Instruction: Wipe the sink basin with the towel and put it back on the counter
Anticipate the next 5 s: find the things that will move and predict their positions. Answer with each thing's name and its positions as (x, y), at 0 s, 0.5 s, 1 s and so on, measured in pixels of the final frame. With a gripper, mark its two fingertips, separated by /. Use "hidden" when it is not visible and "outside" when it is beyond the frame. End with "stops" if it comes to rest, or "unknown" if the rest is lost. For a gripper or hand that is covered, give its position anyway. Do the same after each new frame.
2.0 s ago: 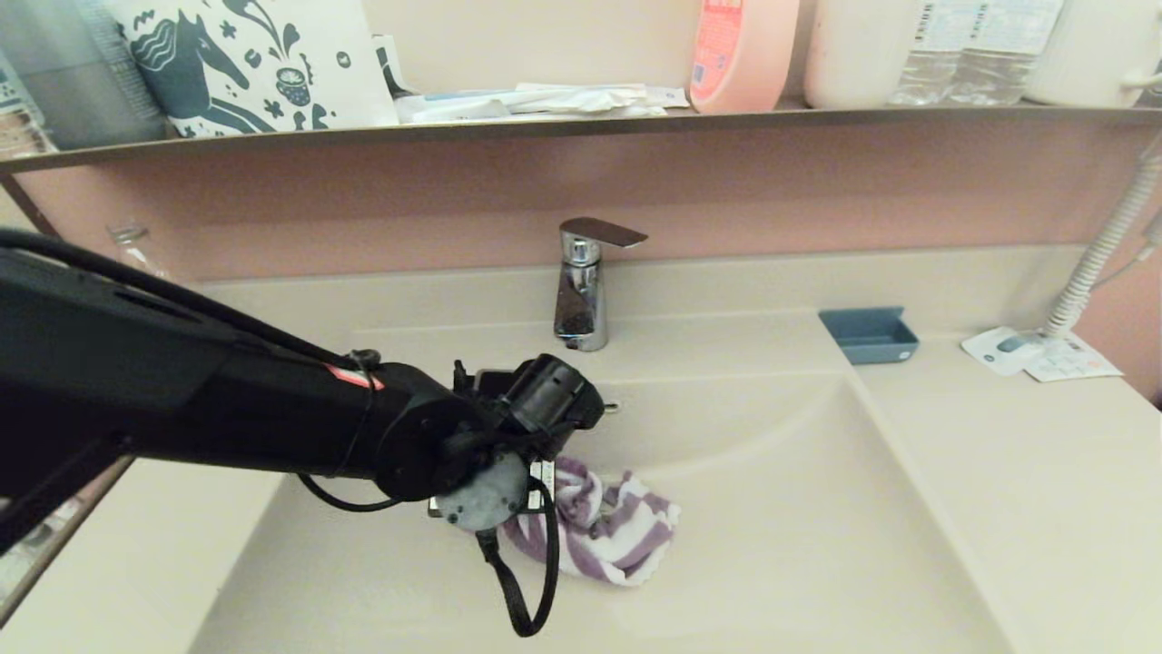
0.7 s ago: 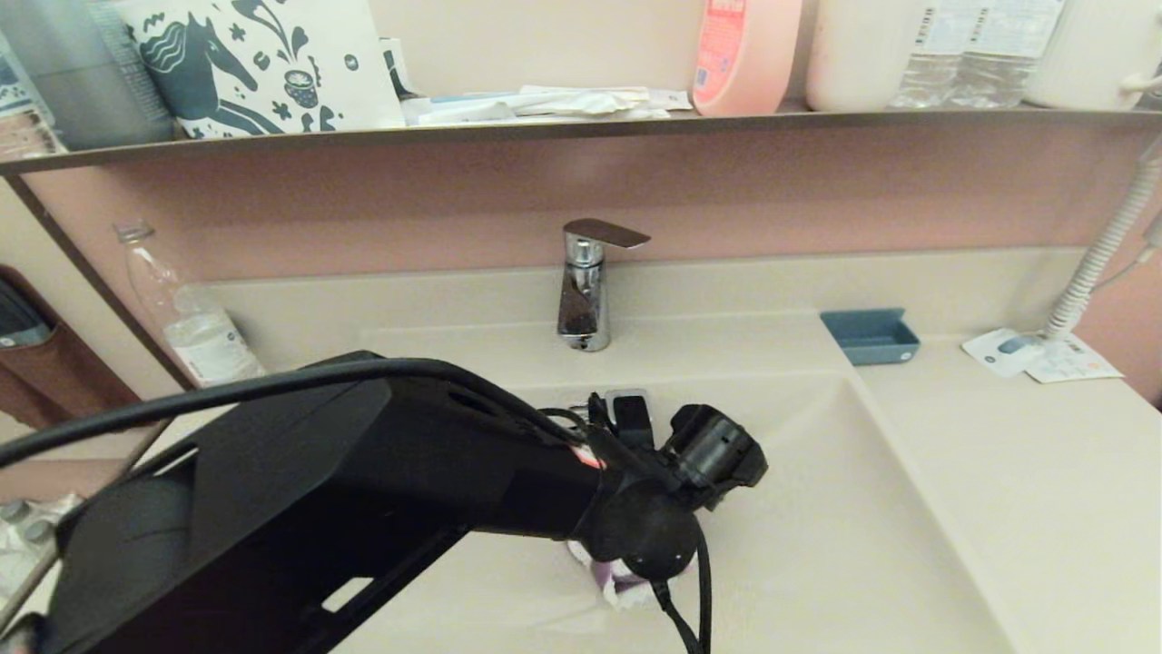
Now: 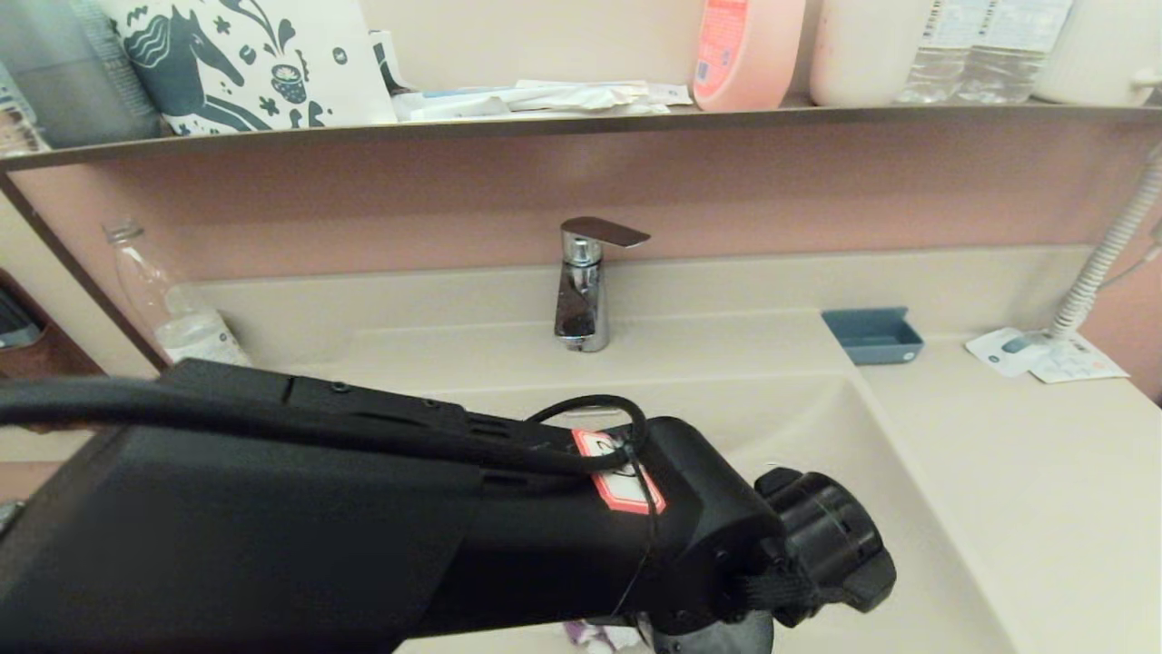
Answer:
purple and white striped towel: (645, 585) (569, 609) (468, 621) (424, 614) (385, 607) (358, 559) (341, 507) (339, 460) (329, 464) (326, 476) (367, 501)
robot's left gripper: (648, 582)/(656, 583) outside (301, 641)/(312, 644) (256, 615)/(267, 618) (195, 604)/(206, 607) (241, 534)/(253, 535) (232, 370)/(242, 370) (276, 326)/(285, 324) (233, 358)/(242, 356) (198, 388)/(208, 386) (294, 441)/(302, 439)

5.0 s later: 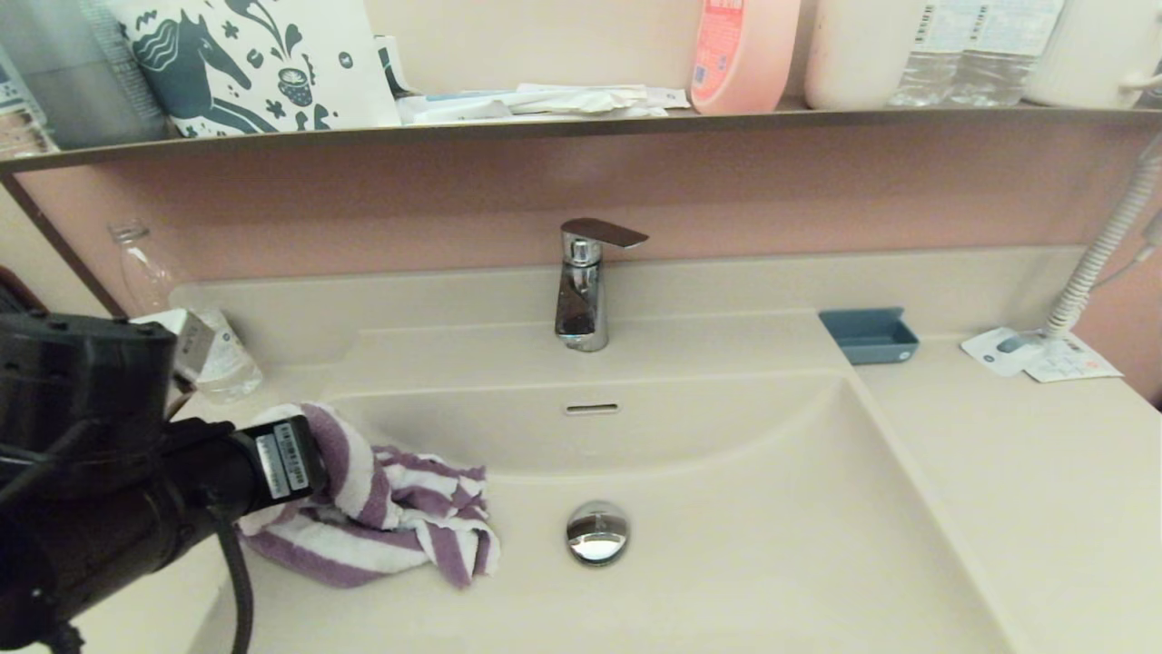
purple and white striped towel: (367, 501) (415, 512) (443, 514) (455, 515) (463, 517) (470, 519) (450, 502) (408, 492) (250, 436) (142, 445) (47, 444)
robot's left gripper: (294, 441)/(302, 439) (414, 444)/(421, 442) (470, 431)/(476, 430) (521, 412)/(527, 411) (559, 419)/(565, 418) (513, 432)/(519, 432) (393, 418)/(399, 417) (315, 402)/(322, 401) (128, 328)/(139, 327) outside outside

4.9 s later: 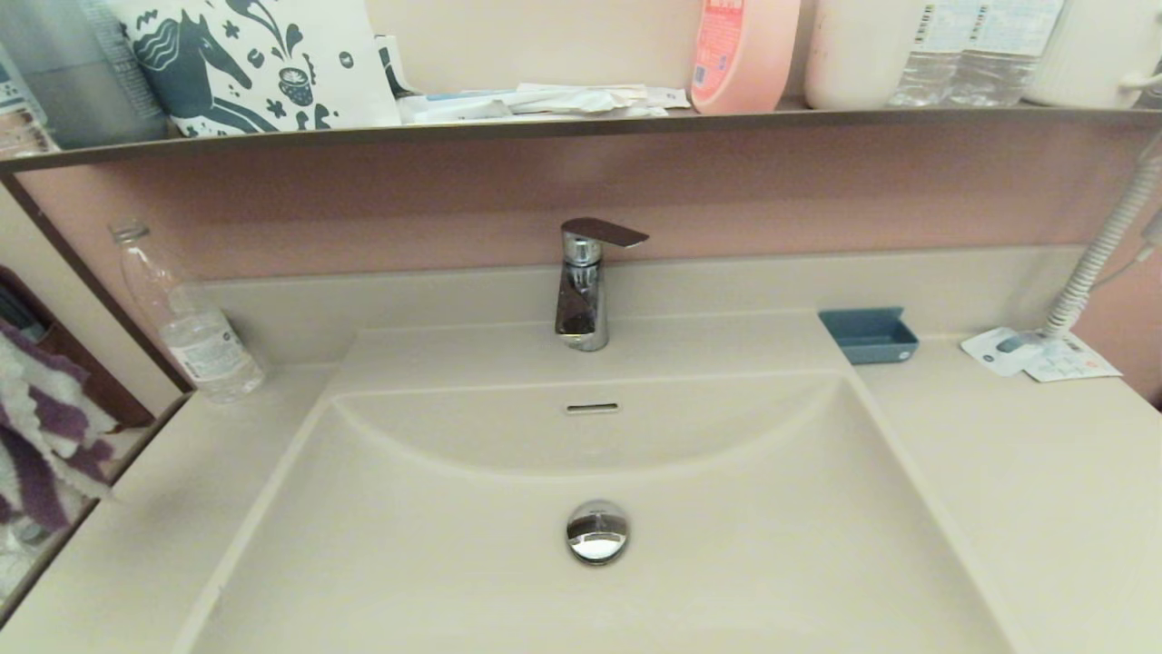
purple and white striped towel: (40, 436) (88, 497) (102, 541) (141, 558) (160, 549) (192, 527) (214, 492) (223, 474) (208, 496) (192, 518) (152, 556)
robot's left gripper: outside outside (36, 482)/(46, 481) (134, 517)/(142, 516) (203, 506)/(209, 505) (270, 488)/(275, 487) (288, 434)/(293, 433) (305, 382)/(309, 382) (299, 384)/(304, 383) (256, 451)/(261, 450) (147, 587)/(153, 588)

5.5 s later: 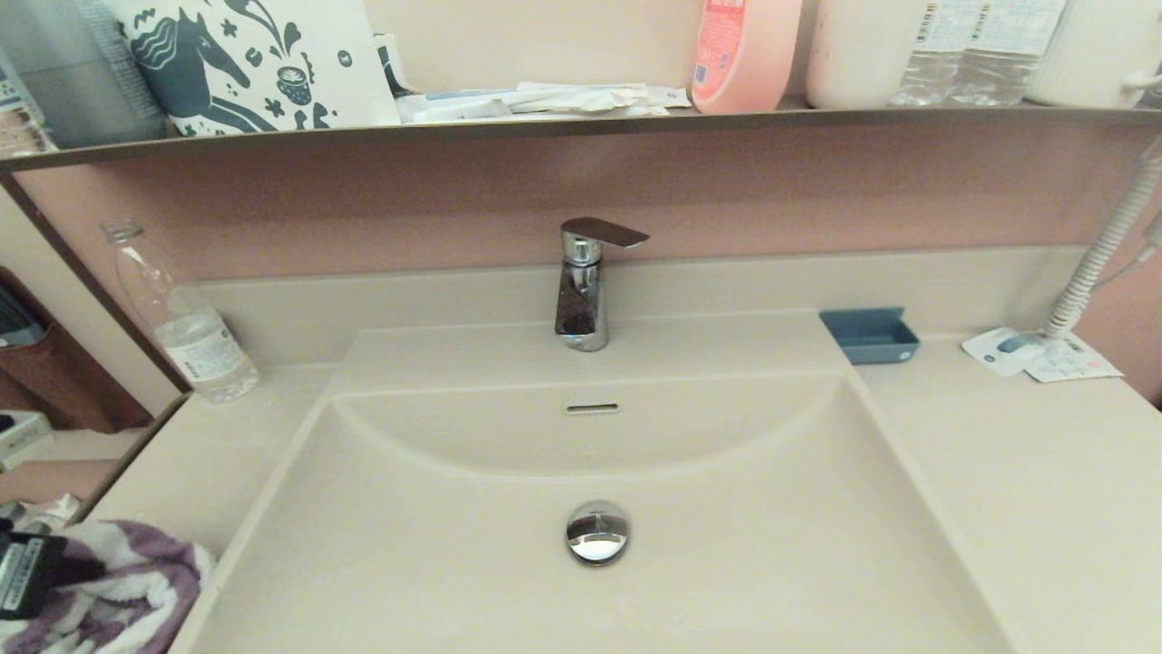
purple and white striped towel: (113, 592) (81, 549) (96, 560) (122, 564) (145, 569) stops
robot's left gripper: (85, 577)/(92, 578) (53, 474)/(61, 475) (52, 499)/(87, 501) outside/(74, 544) (83, 536)/(87, 536) outside outside outside outside outside outside

